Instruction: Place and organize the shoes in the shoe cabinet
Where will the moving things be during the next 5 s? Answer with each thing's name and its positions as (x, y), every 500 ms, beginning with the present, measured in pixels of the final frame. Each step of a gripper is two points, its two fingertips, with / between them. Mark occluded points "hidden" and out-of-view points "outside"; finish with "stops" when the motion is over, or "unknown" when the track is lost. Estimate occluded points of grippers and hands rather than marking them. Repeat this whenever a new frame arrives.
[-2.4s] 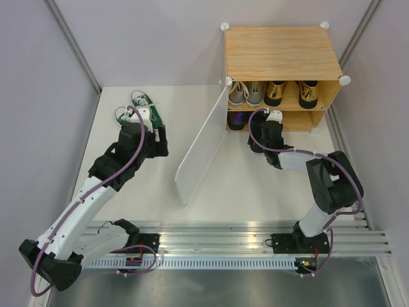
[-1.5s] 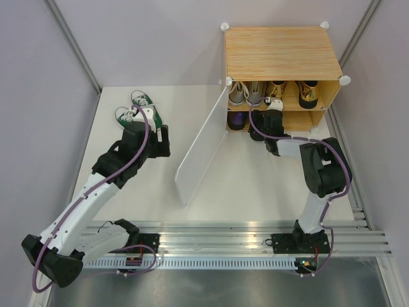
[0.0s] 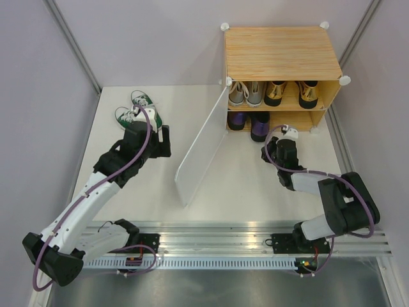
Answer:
green sneaker: (136, 125) (136, 125) (136, 125) (136, 125) (136, 125) (136, 125) (136, 125) (136, 125) (125, 112) (111, 94) (207, 108)
robot's left gripper: (147, 142)/(169, 143) (148, 143)/(169, 143) (148, 143)/(169, 143) (145, 142)/(167, 142) (137, 141)/(160, 140) (127, 138)/(146, 129) (131, 136)/(145, 125) (130, 132)/(143, 122) (138, 130)/(138, 130) (118, 105)/(118, 105) (208, 111)/(208, 111)
robot's right gripper: (263, 148)/(266, 149) (258, 130)/(261, 131) (256, 125)/(259, 126) (256, 129)/(262, 131) (272, 135)/(281, 138) (276, 145)/(287, 148) (271, 150)/(282, 153) (267, 151)/(278, 153) (267, 152)/(278, 153) (273, 151)/(284, 152) (302, 147)/(315, 154)

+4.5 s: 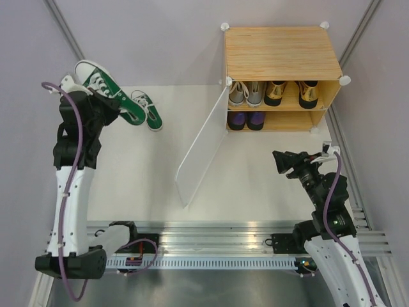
green sneaker: (110, 93) (215, 111) (251, 164) (249, 172) (241, 166) (236, 162) (236, 162) (236, 162) (248, 162) (260, 162) (272, 161)
robot's left gripper: (119, 101)/(119, 101) (214, 115)/(214, 115) (250, 177)/(250, 177) (238, 161)/(244, 161) (250, 156)/(261, 157) (197, 104)/(214, 107) (146, 128)/(165, 129) (145, 132)/(163, 132) (147, 132)/(166, 133) (150, 133)/(168, 134) (152, 133)/(170, 134)
robot's right gripper: (274, 151)/(285, 151) (305, 147)/(318, 155) (319, 151)/(331, 163) (297, 157)/(310, 166) (278, 163)/(291, 169) (253, 171)/(266, 174) (231, 170)/(252, 170) (228, 171)/(248, 170) (227, 169)/(245, 169) (229, 168)/(244, 168) (260, 164)/(275, 168)

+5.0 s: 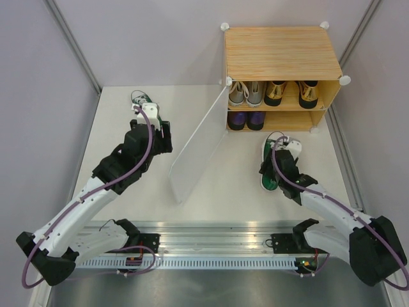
green sneaker: (273, 161) (288, 161) (282, 143) (278, 132) (277, 128) (278, 127) (278, 127) (279, 127) (279, 124) (279, 121) (279, 117)
robot's left gripper: (152, 133)/(170, 134) (152, 133)/(170, 134) (155, 134)/(173, 136) (156, 135)/(174, 137) (156, 134)/(174, 137) (158, 135)/(176, 138) (160, 136)/(178, 139) stops
robot's right gripper: (262, 165)/(277, 169) (278, 163)/(292, 169) (275, 140)/(288, 145) (272, 131)/(285, 135) (271, 130)/(286, 134) (273, 125)/(291, 131) (271, 138)/(290, 144) (270, 146)/(287, 153) (273, 142)/(286, 146) (275, 136)/(288, 139) (275, 127)/(287, 131)

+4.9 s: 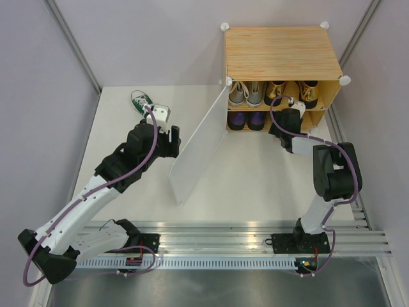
robot's right gripper: (275, 128)/(288, 131) (274, 126)/(286, 129) (273, 125)/(285, 128) (271, 124)/(285, 128) (270, 121)/(287, 127) (274, 127)/(287, 132) (279, 136)/(282, 137) (277, 128)/(279, 129) (277, 124)/(277, 124) (275, 123)/(278, 124) (276, 130)/(281, 132)

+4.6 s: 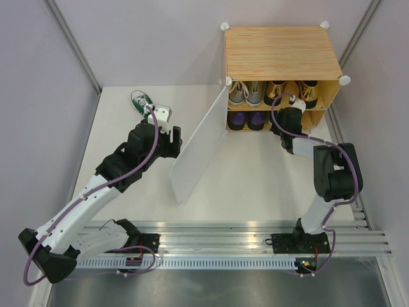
green sneaker: (147, 111) (147, 111) (147, 111) (147, 111) (147, 111) (147, 111) (146, 111) (144, 113) (173, 115) (239, 142) (258, 161)
robot's left gripper: (162, 136)/(181, 141) (153, 133)/(174, 136) (142, 125)/(161, 121) (144, 111)/(158, 105) (146, 113)/(155, 107) (146, 111)/(154, 107) (150, 112)/(150, 112) (147, 114)/(147, 114) (148, 88)/(148, 88) (228, 126)/(228, 126) (263, 168)/(263, 168)
robot's right gripper: (274, 124)/(279, 126) (276, 134)/(280, 136) (272, 147)/(276, 149) (263, 151)/(267, 153) (257, 155)/(261, 156) (256, 156)/(259, 158) (255, 156)/(258, 158) (257, 154)/(259, 155) (274, 143)/(277, 143) (315, 142)/(320, 145) (321, 152)/(321, 152)

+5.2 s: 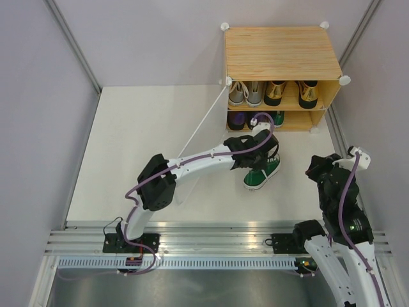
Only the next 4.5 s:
green sneaker: (262, 169) (259, 170) (257, 171) (256, 171) (256, 171) (255, 165) stops
robot's left gripper: (263, 164)/(263, 164) (259, 166)/(272, 167) (216, 107)/(235, 112) (154, 126)/(175, 127) (149, 126)/(170, 127) (149, 125)/(170, 127) (151, 126)/(173, 128) (152, 126)/(173, 128) stops
robot's right gripper: (314, 156)/(314, 156) (307, 158)/(307, 159) (273, 164)/(283, 168) (249, 171)/(262, 174) (257, 164)/(258, 164) (259, 155)/(259, 155) (251, 161)/(271, 160) (246, 177)/(266, 178) (245, 182)/(265, 184) (245, 178)/(262, 180)

